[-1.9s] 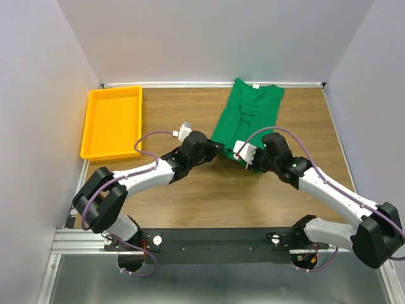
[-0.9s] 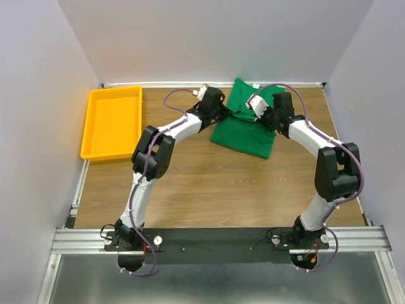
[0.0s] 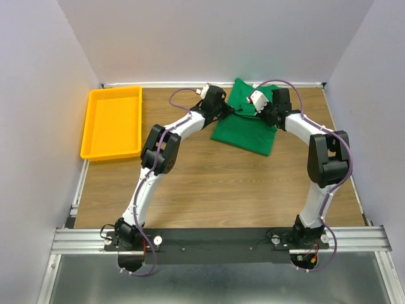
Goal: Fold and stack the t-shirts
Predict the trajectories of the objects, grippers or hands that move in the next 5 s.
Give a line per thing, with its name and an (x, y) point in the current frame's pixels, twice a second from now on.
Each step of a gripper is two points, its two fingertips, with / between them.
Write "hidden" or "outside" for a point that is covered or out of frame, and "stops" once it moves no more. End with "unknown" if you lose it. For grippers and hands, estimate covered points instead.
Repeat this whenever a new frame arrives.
green t-shirt: (249, 117) (249, 116) (249, 116) (249, 116) (249, 116) (249, 116) (249, 116) (250, 115) (251, 132) (251, 153) (253, 137)
robot's left gripper: (232, 109)/(232, 109) (232, 107)/(232, 107) (232, 108)/(232, 108) (230, 104)/(237, 94) (211, 86)/(224, 79) (199, 149)/(209, 142) (219, 145)/(225, 136) (222, 135)/(222, 135) (219, 142)/(219, 142) (222, 176)/(222, 176) (237, 120)/(237, 120)
robot's right gripper: (265, 118)/(265, 118) (265, 116)/(265, 116) (265, 115)/(265, 115) (264, 112)/(271, 105) (261, 127)/(269, 115) (258, 159)/(263, 147) (258, 150)/(263, 141) (259, 149)/(262, 144) (258, 157)/(258, 157) (260, 188)/(260, 188) (272, 148)/(272, 148)

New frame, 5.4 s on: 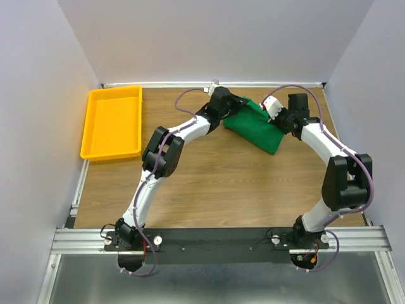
green t-shirt: (255, 125) (257, 119) (259, 113) (260, 107) (260, 104) (260, 103) (260, 102) stops
robot's left gripper: (246, 101)/(246, 101) (251, 93)/(251, 93) (250, 90)/(250, 90) (247, 84)/(247, 84) (245, 82)/(245, 82) (243, 83)/(243, 83) (238, 84)/(238, 78) (219, 78)/(220, 73) (213, 93)/(217, 90) (156, 101)/(173, 106) (151, 133)/(169, 138)
robot's right gripper: (280, 124)/(280, 124) (285, 110)/(285, 110) (284, 103)/(284, 103) (286, 96)/(286, 96) (287, 92)/(287, 92) (285, 93)/(285, 93) (286, 89)/(286, 89) (285, 87)/(285, 87) (281, 82)/(294, 77) (260, 107)/(269, 90) (252, 119)/(258, 105)

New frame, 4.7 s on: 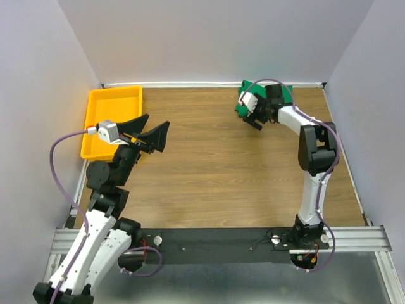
green t-shirt: (262, 101) (261, 104) (255, 126) (246, 159) (247, 160) (244, 161) (241, 162) (241, 162) (242, 160) (243, 156) (244, 155)
robot's left gripper: (149, 114)/(167, 120) (154, 137)/(172, 142) (174, 147)/(187, 149) (208, 160)/(220, 158) (216, 157)/(220, 156) (212, 160)/(212, 160) (205, 162)/(212, 160) (241, 169)/(241, 169) (241, 183)/(241, 183) (240, 185)/(240, 185) (212, 155)/(223, 159)
robot's right gripper: (251, 124)/(258, 109) (253, 117)/(257, 109) (253, 146)/(253, 146) (249, 160)/(253, 146) (258, 157)/(268, 145) (264, 150)/(276, 143) (257, 146)/(267, 144) (254, 132)/(261, 130) (253, 135)/(254, 135) (248, 125)/(257, 126) (259, 145)/(270, 142)

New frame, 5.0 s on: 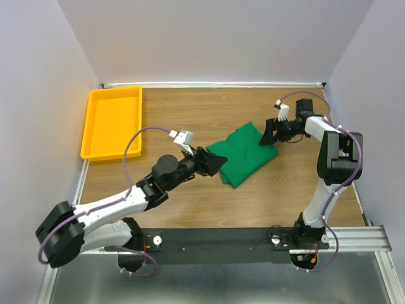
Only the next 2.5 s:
green t-shirt: (244, 155) (249, 155) (275, 145) (299, 134) (304, 132) (304, 132)
robot's left gripper: (216, 155)/(226, 158) (167, 160)/(176, 163) (175, 168)/(188, 169) (175, 164)/(189, 166) (135, 128)/(155, 123) (112, 131)/(134, 128)
robot's right gripper: (259, 143)/(271, 141) (262, 154)/(262, 154) (314, 136)/(314, 136) (327, 132)/(340, 129) (309, 143)/(329, 136) (318, 131)/(342, 136)

